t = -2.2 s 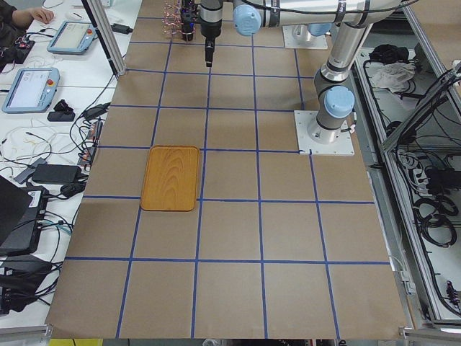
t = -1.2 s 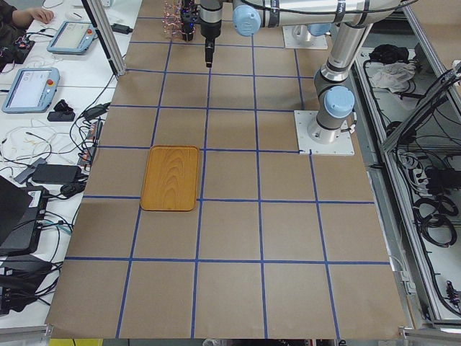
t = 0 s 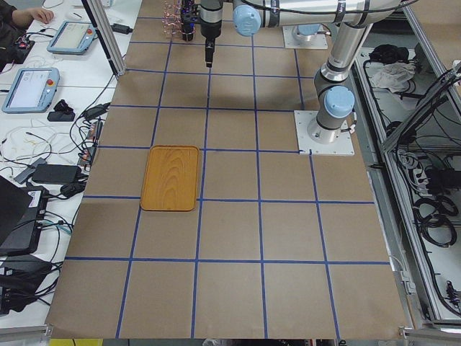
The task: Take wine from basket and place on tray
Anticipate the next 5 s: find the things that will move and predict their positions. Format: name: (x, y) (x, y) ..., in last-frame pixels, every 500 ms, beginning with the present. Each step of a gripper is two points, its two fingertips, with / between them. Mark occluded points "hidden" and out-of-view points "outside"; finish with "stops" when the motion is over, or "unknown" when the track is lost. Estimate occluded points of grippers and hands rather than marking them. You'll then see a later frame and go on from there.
dark wine bottle: hidden hidden hidden hidden hidden hidden hidden hidden (220, 31) (222, 44) (224, 57)
right gripper: outside outside outside outside outside outside outside outside (218, 12)/(223, 12) (220, 25)/(225, 25) (222, 37)/(227, 37)

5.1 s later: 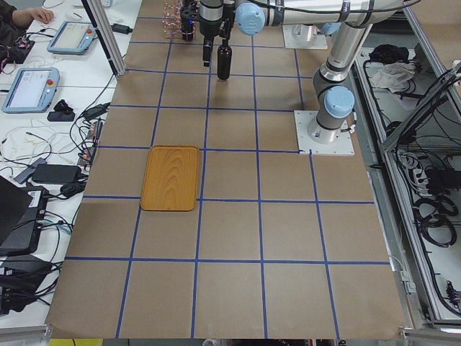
left gripper: (207, 66)/(207, 62) (206, 68)/(207, 63) (206, 69)/(207, 64) (206, 69)/(207, 65) (207, 70)/(207, 65) (208, 67)/(209, 62) (213, 54)/(214, 49) (218, 43)/(218, 38) (220, 44)/(221, 40) (223, 46)/(224, 42) (225, 48)/(226, 44)

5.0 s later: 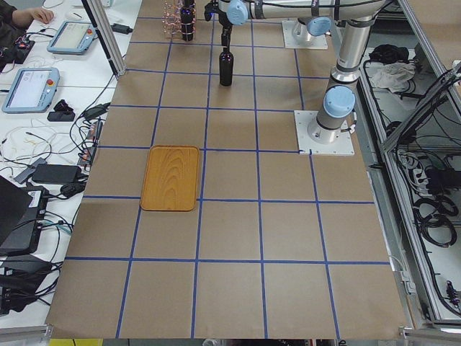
dark wine bottle: (226, 66) (220, 67) (213, 68) (196, 94) (178, 125) (172, 143) (167, 158) stops
left gripper: (225, 48)/(226, 44) (219, 49)/(219, 45) (212, 50)/(212, 47) (195, 78)/(195, 74) (176, 110)/(177, 106) (169, 129)/(170, 125) (164, 145)/(164, 141) (164, 147)/(164, 143) (170, 132)/(171, 127) (182, 100)/(183, 95) (194, 71)/(194, 66)

